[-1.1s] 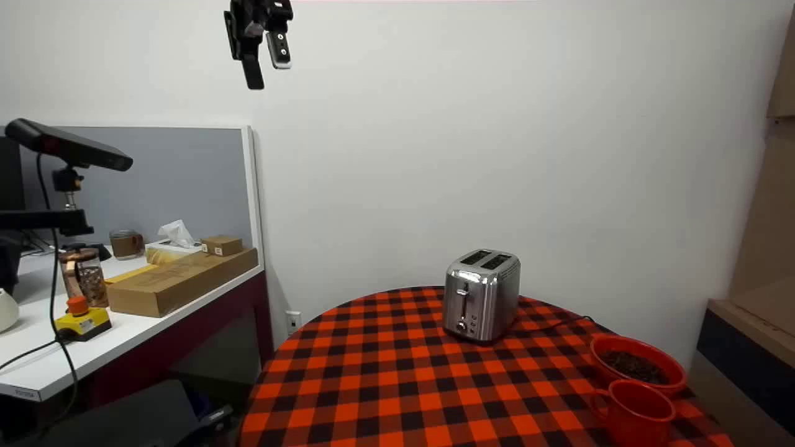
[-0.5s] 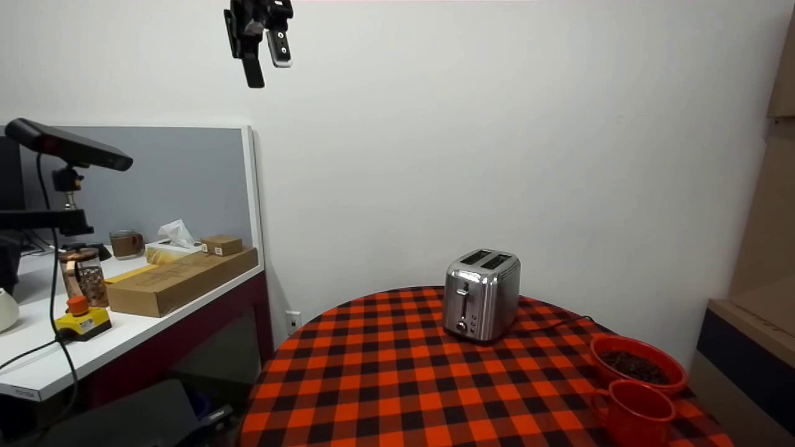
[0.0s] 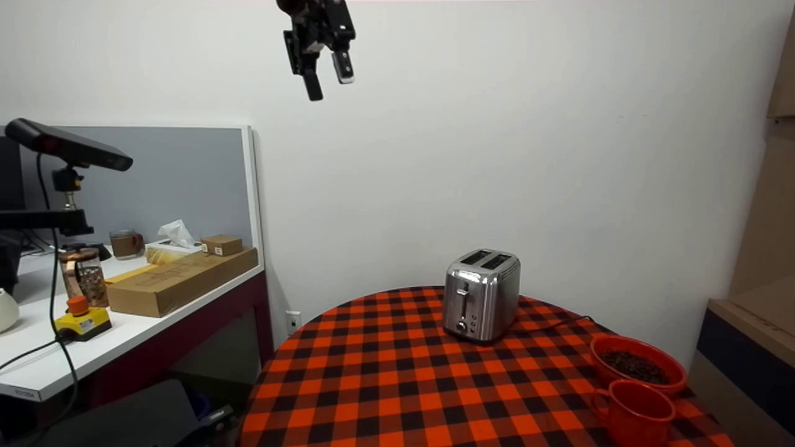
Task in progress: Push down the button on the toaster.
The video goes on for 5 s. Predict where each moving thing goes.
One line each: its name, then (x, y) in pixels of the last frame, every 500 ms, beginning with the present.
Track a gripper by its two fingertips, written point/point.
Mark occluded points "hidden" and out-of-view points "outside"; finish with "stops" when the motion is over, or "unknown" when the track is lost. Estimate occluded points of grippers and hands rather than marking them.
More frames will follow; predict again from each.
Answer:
gripper: (348, 85)/(321, 101) (408, 116)/(376, 126) (435, 139)/(402, 147) (450, 169)/(424, 174) (460, 196)/(454, 197) (456, 213)/(456, 213) (455, 233)/(455, 233) (458, 256)/(458, 256) (460, 279)/(459, 279) (462, 292)/(462, 292) (460, 299)/(459, 299)

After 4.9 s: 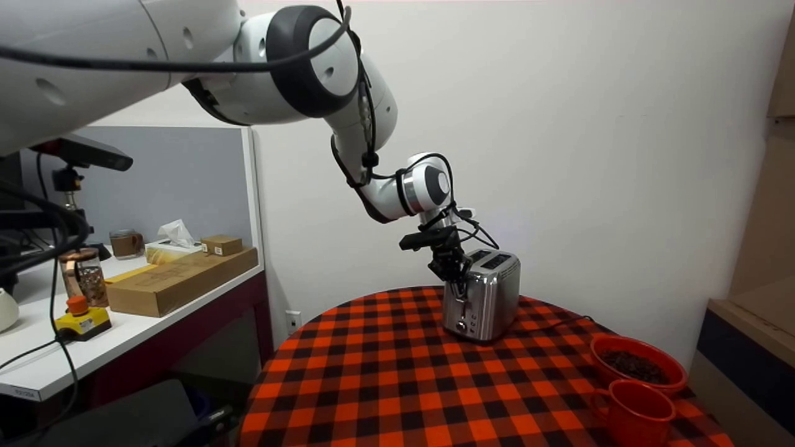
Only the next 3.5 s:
silver toaster lever: (462, 299) (462, 306) (461, 314) stops
gripper: (459, 296)/(459, 296) (464, 313)/(464, 313) (466, 316)/(466, 316) (457, 307)/(456, 306) (472, 260)/(470, 259) (455, 204)/(434, 204) (402, 177)/(371, 180) (379, 172)/(351, 178)

